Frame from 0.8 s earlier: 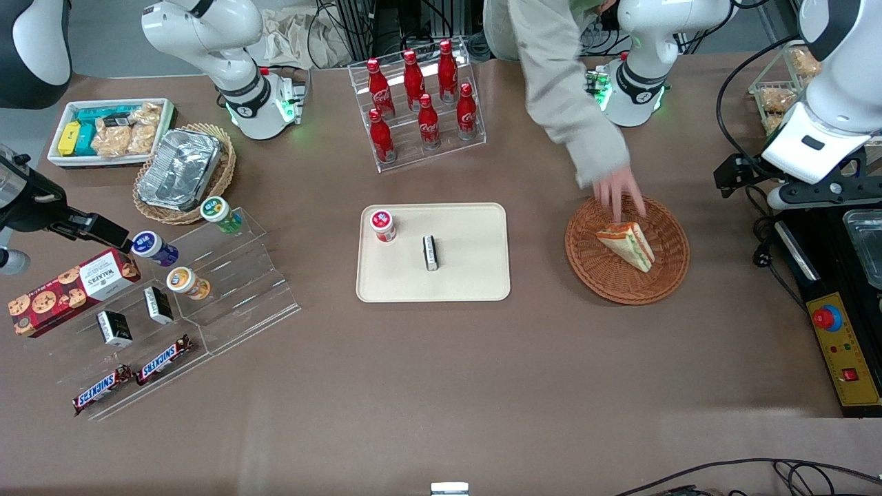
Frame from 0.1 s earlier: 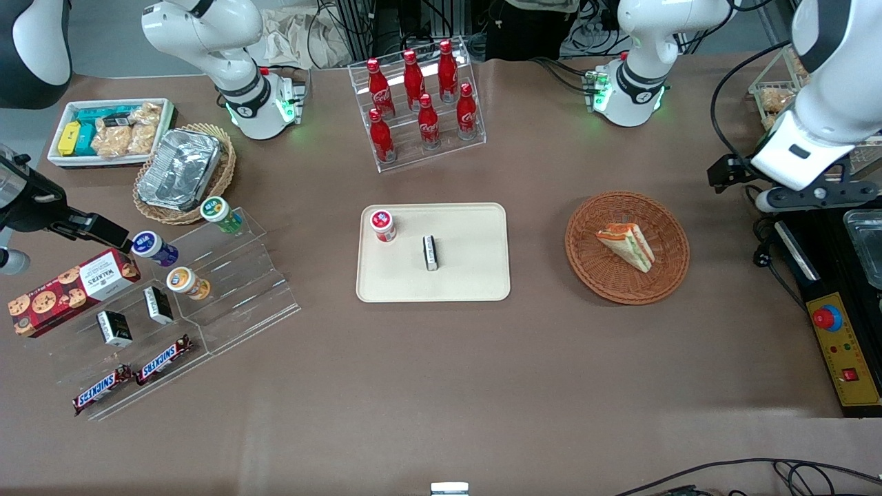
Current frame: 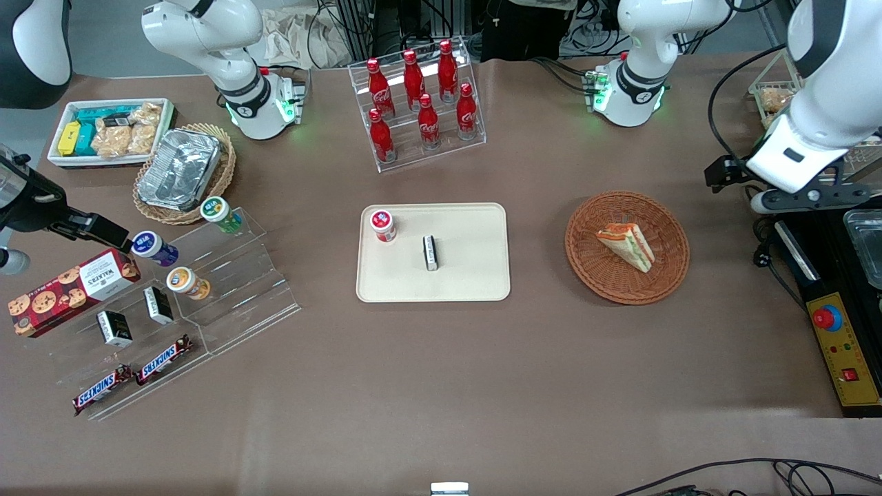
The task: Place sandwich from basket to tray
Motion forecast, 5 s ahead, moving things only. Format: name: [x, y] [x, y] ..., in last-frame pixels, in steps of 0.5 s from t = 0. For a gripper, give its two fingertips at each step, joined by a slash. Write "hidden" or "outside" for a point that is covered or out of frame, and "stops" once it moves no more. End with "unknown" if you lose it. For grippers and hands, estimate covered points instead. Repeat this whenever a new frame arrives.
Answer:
wrapped triangular sandwich: [627, 245] [627, 245] [627, 245] [627, 245] [627, 245] [627, 245] [628, 245] [648, 237] [684, 225] [712, 216] [674, 215]
gripper: [715, 188]/[771, 183] [694, 186]/[744, 177] [667, 207]/[705, 187] [641, 230]/[666, 205] [623, 243]/[645, 217] [620, 246]/[642, 221] [628, 243]/[635, 235] [651, 232]/[656, 226] [692, 219]/[698, 215] [717, 208]/[724, 205] [682, 206]/[690, 203]

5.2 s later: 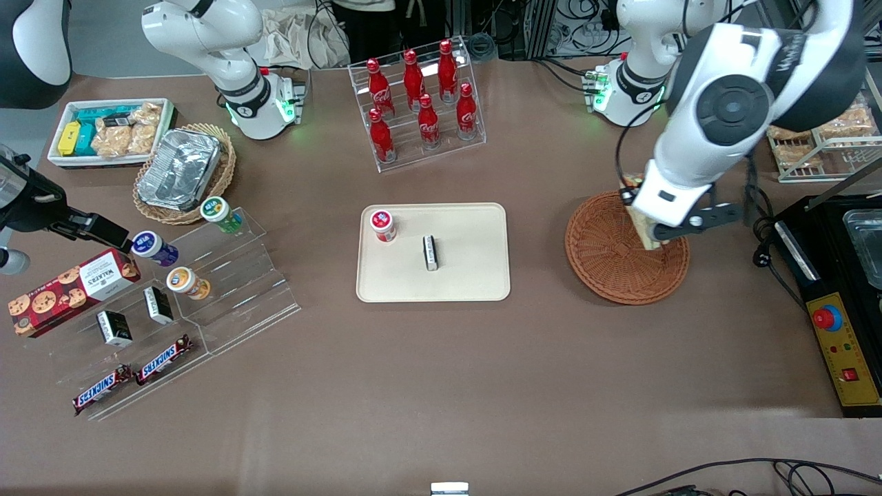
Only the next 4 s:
wrapped triangular sandwich: [644, 214] [606, 208] [547, 228] [489, 248] stops
gripper: [647, 202]/[654, 199] [610, 199]/[618, 197] [536, 210]/[543, 210] [490, 228]/[496, 228] [487, 240]/[493, 240] [480, 241]/[509, 241] [537, 246]/[581, 240] [635, 233]/[686, 225] [693, 223]/[744, 208]

